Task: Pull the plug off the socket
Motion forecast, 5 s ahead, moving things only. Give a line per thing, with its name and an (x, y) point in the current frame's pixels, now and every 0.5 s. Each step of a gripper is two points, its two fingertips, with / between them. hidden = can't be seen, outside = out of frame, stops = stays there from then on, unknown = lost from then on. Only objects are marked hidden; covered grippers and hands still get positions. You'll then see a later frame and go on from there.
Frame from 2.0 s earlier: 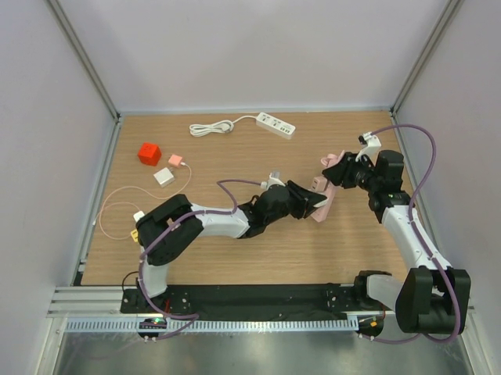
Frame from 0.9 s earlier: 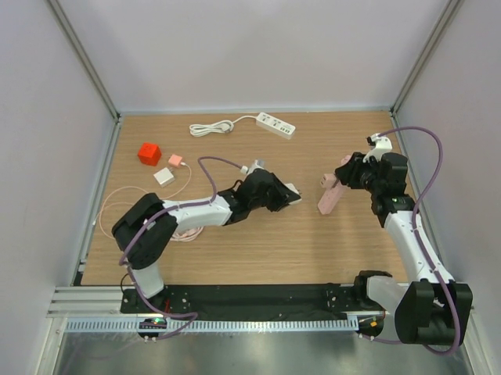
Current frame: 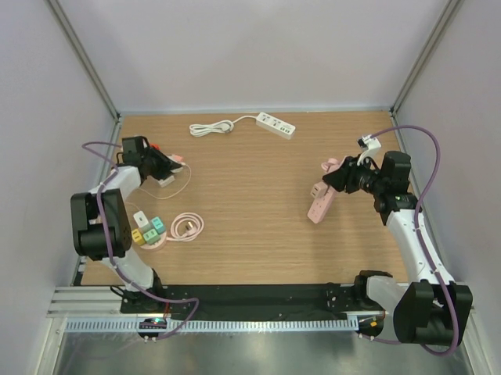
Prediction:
pink cube plug: (319, 190) (321, 190) (321, 189) (319, 189) (317, 187) hidden hidden hidden hidden hidden (218, 170)
robot's left gripper: (178, 169)/(180, 166) (169, 166)/(173, 161) (155, 169)/(168, 155) (185, 167)/(204, 156) (247, 175)/(266, 181) (295, 183)/(316, 194) (306, 184)/(322, 191) (317, 187)/(322, 190) (312, 187)/(318, 191) (296, 181)/(303, 185) (212, 174)/(218, 173)
robot's right gripper: (324, 176)/(331, 174) (326, 176)/(333, 174) (328, 176)/(334, 174) (324, 177)/(329, 175) (322, 175)/(327, 174) (321, 175)/(326, 175) (321, 175)/(326, 175) (322, 174)/(326, 174) (322, 175)/(327, 176) (337, 170)/(344, 171) (330, 173)/(336, 173)

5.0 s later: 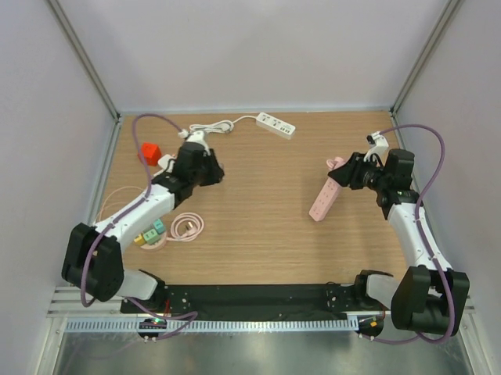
long pink power strip: (329, 191) (329, 191) (329, 191) (329, 190) (328, 182) (317, 150) (300, 136) (305, 136) (310, 138) (314, 140) (318, 141)
pink cube plug: (218, 170) hidden (179, 180) stops
robot's left gripper: (218, 174)/(225, 173) (179, 181)/(184, 177) (179, 181)/(184, 177) (166, 181)/(185, 168) (153, 170)/(175, 158) (155, 180)/(178, 172) (156, 180)/(179, 173) (156, 181)/(179, 174) (155, 181)/(179, 174) (154, 182)/(179, 175) (143, 188)/(167, 176)
robot's right gripper: (330, 173)/(336, 173) (330, 173)/(336, 173) (330, 173)/(336, 173) (331, 173)/(337, 173) (330, 168)/(335, 169) (324, 122)/(328, 125) (304, 119)/(307, 124) (310, 124)/(322, 135) (316, 132)/(333, 137) (299, 140)/(315, 132) (244, 225)/(241, 202)

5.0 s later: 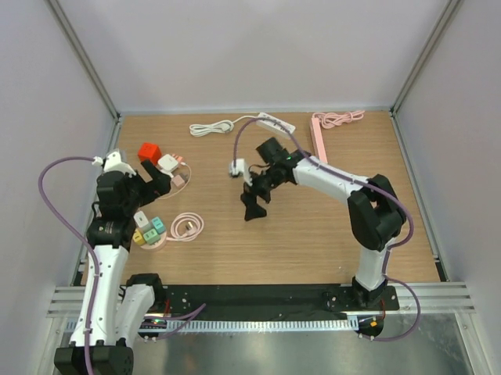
round pink socket: (152, 236) (152, 236) (152, 236) (163, 236) (193, 236) (237, 230) (267, 225) (268, 224) (268, 224) (267, 224) (261, 226)
white charger with cable: (141, 219) (141, 219) (141, 219) (152, 219) (181, 220) (230, 213) (261, 208) (262, 207) (262, 208) (263, 210) (259, 213)
yellow cube plug: (138, 236) (138, 236) (138, 236) (149, 236) (180, 236) (226, 229) (256, 224) (258, 223) (258, 223) (257, 223) (249, 222)
green cube plug: (151, 236) (151, 236) hidden hidden hidden (240, 229) (270, 225) (271, 224) (271, 224) (270, 224) (261, 227)
teal cube plug: (158, 225) (158, 225) (158, 225) (169, 225) (198, 224) hidden hidden (277, 213) (277, 213) (277, 214) (272, 218)
robot's left gripper: (144, 187)/(168, 176) (114, 202)/(135, 178) (96, 214)/(112, 185) (93, 218)/(110, 188) (100, 213)/(120, 187) (142, 203)/(164, 188) (190, 210)/(205, 196) (222, 215)/(244, 203) (241, 210)/(267, 203) (242, 210)/(269, 204) (255, 207)/(262, 205)
robot's right gripper: (245, 220)/(244, 198) (212, 248)/(200, 223) (186, 253)/(176, 233) (183, 247)/(179, 234) (191, 240)/(190, 237) (265, 235)/(264, 232) (297, 232)/(296, 227) (293, 225)/(294, 207) (314, 180)/(333, 167) (309, 185)/(328, 172) (308, 186)/(326, 173)

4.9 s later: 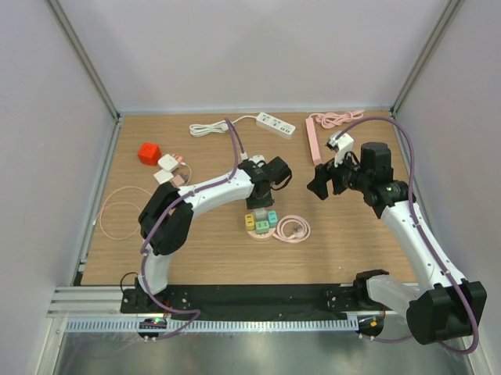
round pink socket: (261, 226) (258, 226) (267, 210) (268, 204) (270, 202) (273, 197) (276, 192) (298, 189) (293, 194) (290, 196) (290, 196)
white charger with cable: (260, 213) (255, 213) (260, 197) (262, 192) (264, 191) (267, 188) (265, 185) (257, 170) (202, 186) (175, 193) (169, 192)
yellow cube plug: (250, 222) (243, 221) (250, 209) (250, 206) (253, 205) (257, 201) (259, 198) (281, 192) (279, 201) (277, 206) (276, 206)
green cube plug: (262, 227) (254, 229) (260, 216) (261, 213) (263, 212) (267, 208) (271, 205) (290, 199) (290, 208) (288, 212) (288, 213)
teal cube plug: (272, 218) (266, 222) (271, 209) (271, 206) (272, 205) (276, 201) (280, 197) (299, 192) (297, 198) stops
robot's left gripper: (255, 207)/(262, 205) (253, 205)/(262, 204) (258, 189)/(266, 189) (258, 186)/(266, 185) (260, 186)/(268, 184) (262, 184)/(270, 182) (262, 183)/(270, 182) (251, 167)/(258, 166) (190, 192)/(196, 187) (167, 193)/(169, 186) (162, 195)/(167, 181)
robot's right gripper: (308, 186)/(326, 173) (295, 198)/(309, 186) (276, 202)/(287, 198) (268, 205)/(283, 202) (266, 206)/(278, 205) (270, 201)/(284, 197) (274, 197)/(287, 192) (290, 192)/(308, 190) (289, 205)/(301, 198) stops

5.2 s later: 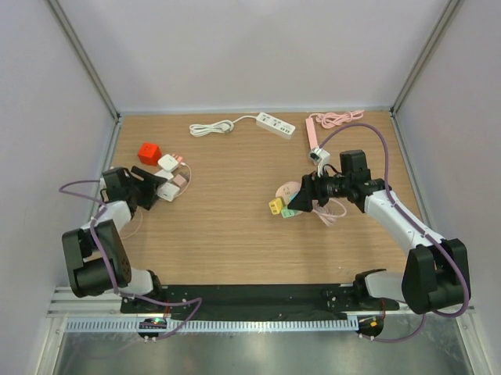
yellow cube plug: (276, 206) (276, 207) (276, 207) (276, 208) (277, 209) (275, 207) (273, 206) (270, 204) (249, 205) (229, 206) (208, 208)
robot's left gripper: (158, 195)/(165, 179) (153, 192)/(163, 172) (213, 191)/(227, 181) (258, 207)/(275, 203) (274, 205)/(283, 203) (278, 200)/(285, 199) (272, 197)/(278, 198) (270, 199)/(276, 199) (266, 199)/(273, 199) (251, 214)/(259, 215) (207, 204)/(213, 202)
robot's right gripper: (289, 206)/(300, 197) (289, 206)/(300, 198) (288, 206)/(299, 198) (288, 206)/(299, 198) (289, 207)/(299, 198) (291, 201)/(304, 193) (288, 201)/(301, 192) (287, 200)/(300, 191) (286, 201)/(299, 191) (301, 191)/(319, 184) (295, 199)/(309, 187)

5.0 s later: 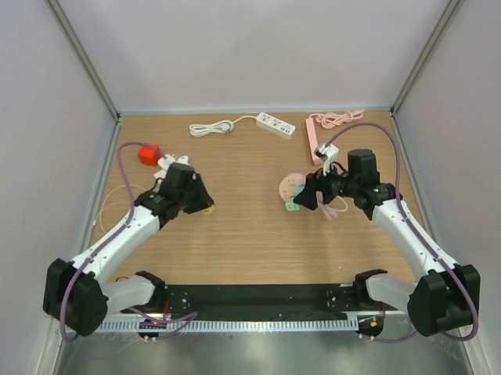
yellow cube plug: (207, 208) (168, 194) (153, 186) (149, 183) (154, 185) hidden (154, 185) stops
robot's left gripper: (207, 204)/(213, 202) (162, 190)/(164, 184) (148, 185)/(149, 178) (145, 187)/(147, 174) (135, 179)/(141, 158) (184, 171)/(198, 160) (240, 188)/(259, 205) (270, 190)/(282, 219) (284, 190)/(290, 210) (292, 192)/(294, 201) (292, 192)/(294, 200)
robot's right gripper: (295, 199)/(309, 187) (291, 189)/(302, 176) (291, 196)/(302, 184) (292, 195)/(303, 183) (293, 195)/(304, 183) (295, 193)/(306, 182) (295, 193)/(305, 183) (294, 193)/(303, 184) (293, 192)/(302, 184) (293, 191)/(302, 183) (294, 187)/(304, 184)

